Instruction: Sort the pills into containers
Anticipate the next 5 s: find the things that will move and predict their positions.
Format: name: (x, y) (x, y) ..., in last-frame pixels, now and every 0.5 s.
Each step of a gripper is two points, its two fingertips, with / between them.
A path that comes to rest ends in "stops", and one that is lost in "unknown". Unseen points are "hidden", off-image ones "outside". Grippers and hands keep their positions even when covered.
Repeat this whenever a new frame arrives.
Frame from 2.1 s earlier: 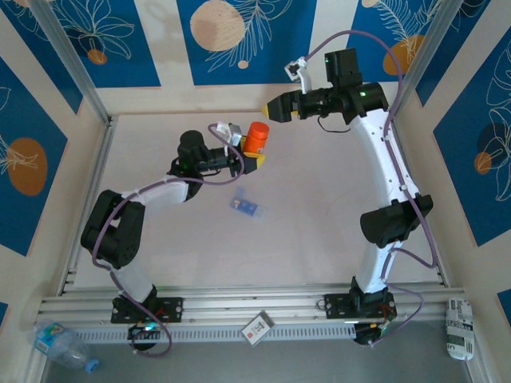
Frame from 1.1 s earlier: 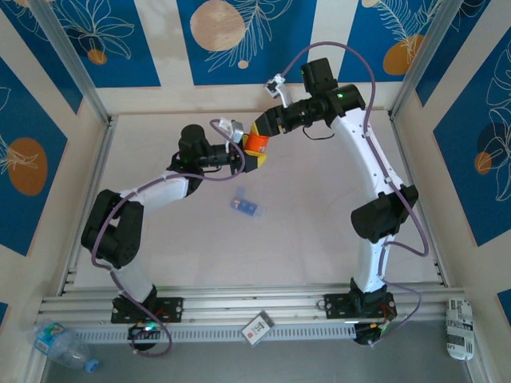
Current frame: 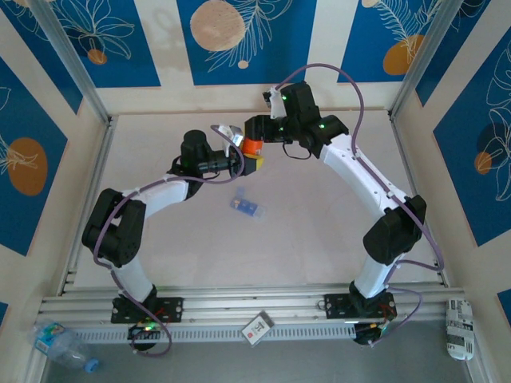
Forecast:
robot's right gripper: (245, 131)/(257, 130) (245, 120)/(263, 122) (267, 101)/(284, 99) (258, 118)/(271, 111) (255, 127)/(266, 119) (255, 131)/(262, 126) (255, 131)/(261, 128) (268, 117)/(281, 114) (258, 131)/(272, 121) (256, 138)/(268, 129) (256, 137)/(264, 132)

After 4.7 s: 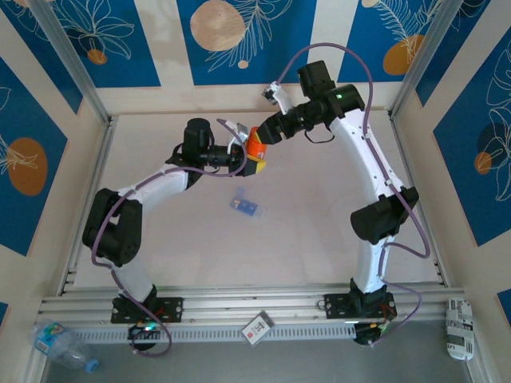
robot's right gripper: (256, 137)/(266, 130) (255, 138)/(263, 133) (253, 139)/(263, 137) (267, 127)/(284, 125) (264, 127)/(278, 117) (258, 141)/(271, 131) (257, 144)/(264, 138) (254, 146)/(263, 143) (253, 141)/(263, 139) (264, 134)/(277, 131) (273, 131)/(286, 122)

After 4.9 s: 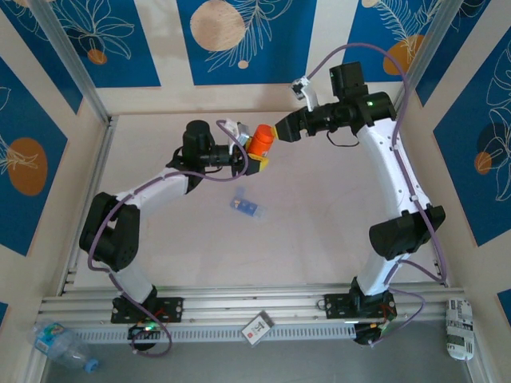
robot's left gripper: (265, 148)/(268, 159) (266, 153)/(267, 164) (266, 153)/(267, 164) (263, 153)/(266, 163) (255, 153)/(261, 163) (260, 146)/(266, 158) (265, 147)/(268, 159) (266, 149)/(269, 161) (266, 150)/(268, 162) (266, 151)/(268, 162) (260, 155)/(265, 166)
robot's right gripper: (272, 132)/(285, 124) (266, 138)/(278, 128) (263, 140)/(272, 133) (261, 139)/(268, 135) (255, 139)/(264, 139) (261, 125)/(277, 128) (270, 122)/(286, 117) (266, 129)/(279, 121) (261, 135)/(271, 127) (262, 135)/(269, 130) (255, 138)/(265, 137)

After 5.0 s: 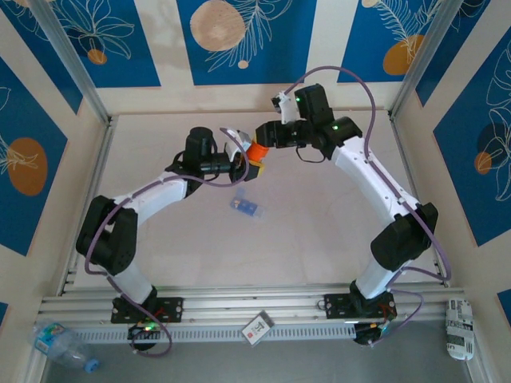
robot's left gripper: (260, 155)/(265, 166) (261, 150)/(267, 161) (265, 145)/(268, 157) (266, 149)/(268, 161) (266, 150)/(268, 161) (261, 154)/(266, 164) (262, 150)/(268, 161) (266, 145)/(271, 157) (269, 147)/(272, 159) (269, 149)/(272, 160) (264, 152)/(270, 163)
robot's right gripper: (255, 138)/(266, 137) (261, 127)/(272, 128) (271, 120)/(288, 117) (262, 137)/(276, 127) (261, 140)/(268, 135) (255, 144)/(265, 141) (256, 139)/(270, 137) (271, 138)/(285, 130) (267, 138)/(280, 131) (264, 136)/(271, 132) (259, 139)/(268, 137)

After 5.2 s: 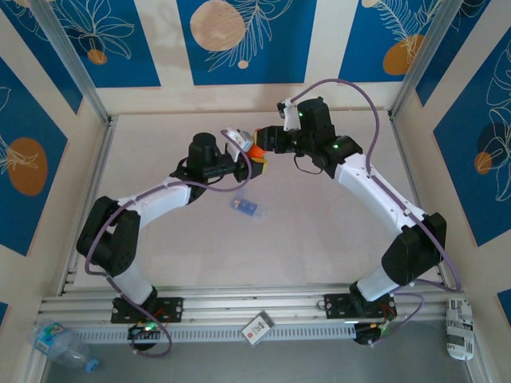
orange pill bottle: (258, 146) (259, 144) (260, 136) (261, 138) (261, 139) (260, 139) (257, 140) (260, 137) stops
robot's left gripper: (260, 151)/(268, 161) (262, 147)/(270, 157) (263, 140)/(269, 151) (267, 145)/(270, 155) (268, 147)/(270, 157) (267, 147)/(270, 156) (260, 147)/(268, 157) (261, 140)/(268, 151) (267, 142)/(270, 153) (268, 145)/(270, 156) (267, 147)/(271, 157)
robot's right gripper: (256, 138)/(267, 137) (259, 133)/(272, 133) (273, 128)/(290, 125) (266, 129)/(282, 120) (260, 133)/(274, 127) (259, 133)/(267, 130) (256, 134)/(267, 134) (275, 122)/(294, 123) (270, 119)/(285, 114) (261, 129)/(269, 125) (260, 131)/(269, 129)

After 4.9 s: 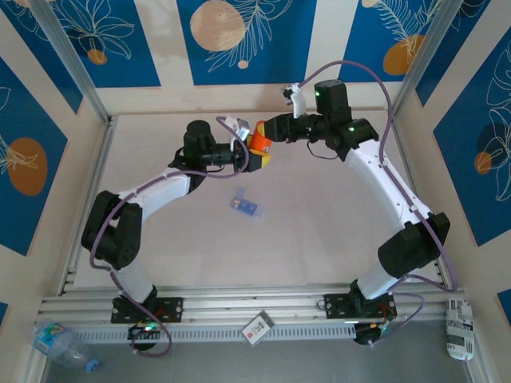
robot's right gripper: (260, 129)/(268, 127) (260, 131)/(271, 132) (263, 123)/(280, 128) (284, 112)/(303, 112) (267, 123)/(278, 117) (261, 127)/(267, 123) (256, 129)/(265, 126) (255, 130)/(265, 130) (275, 120)/(291, 119) (270, 120)/(281, 115) (262, 128)/(270, 124)

